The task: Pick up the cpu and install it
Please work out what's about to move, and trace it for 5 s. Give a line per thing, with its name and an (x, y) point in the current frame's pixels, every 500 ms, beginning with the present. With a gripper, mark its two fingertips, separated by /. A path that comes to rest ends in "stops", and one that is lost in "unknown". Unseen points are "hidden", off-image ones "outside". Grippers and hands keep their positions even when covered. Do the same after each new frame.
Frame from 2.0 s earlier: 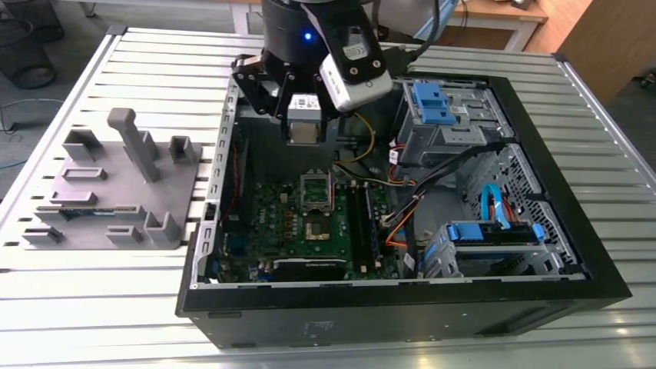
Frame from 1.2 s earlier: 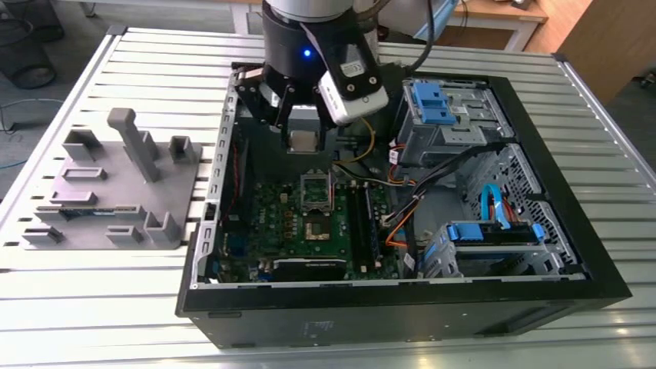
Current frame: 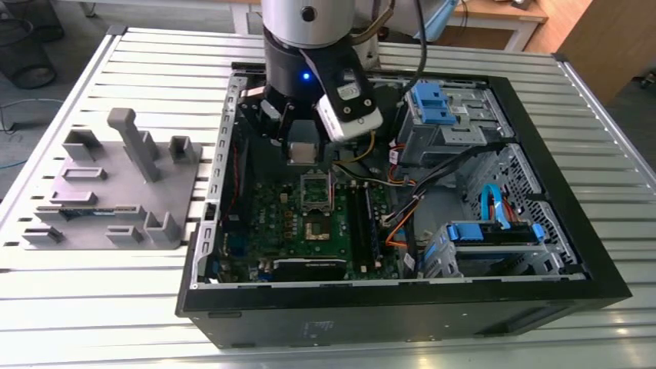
square silver CPU chip: (302, 153) (303, 157) (305, 159) (306, 161) (307, 165) (308, 168) (309, 172) (310, 176) (313, 177) stops
gripper: (321, 161)/(291, 161) (321, 165)/(292, 165) (325, 167)/(296, 167) (325, 169)/(297, 168) (326, 171)/(297, 171) (326, 176)/(297, 176) (326, 182)/(298, 182) (329, 183)/(301, 184) (332, 185)/(304, 185) stops

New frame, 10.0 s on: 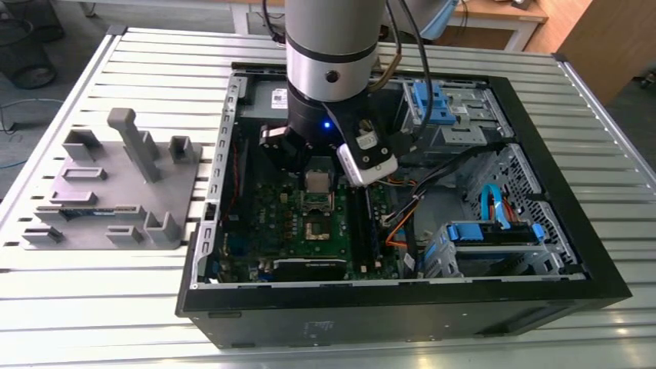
square silver CPU chip: (317, 182) (317, 182) (317, 183) (317, 183) (317, 185) (317, 187) (316, 190) (316, 192) (316, 195) stops
gripper: (336, 190)/(308, 190) (336, 190)/(308, 190) (336, 191)/(308, 191) (336, 191)/(308, 192) (335, 194)/(308, 194) (335, 194)/(308, 194) (335, 194)/(308, 194) (335, 196)/(308, 197) (335, 200)/(308, 200) (334, 205)/(308, 205) (334, 206)/(308, 207)

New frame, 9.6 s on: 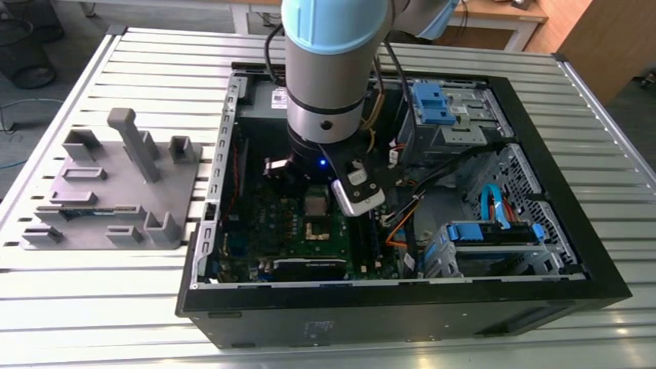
square silver CPU chip: (315, 206) (315, 208) (316, 211) (315, 212) (315, 216) (316, 218) (316, 221) stops
gripper: (333, 213)/(308, 213) (333, 215)/(308, 216) (333, 218)/(308, 219) (333, 220)/(308, 221) (333, 223)/(308, 224) (334, 226)/(308, 226) (335, 228)/(309, 229) stops

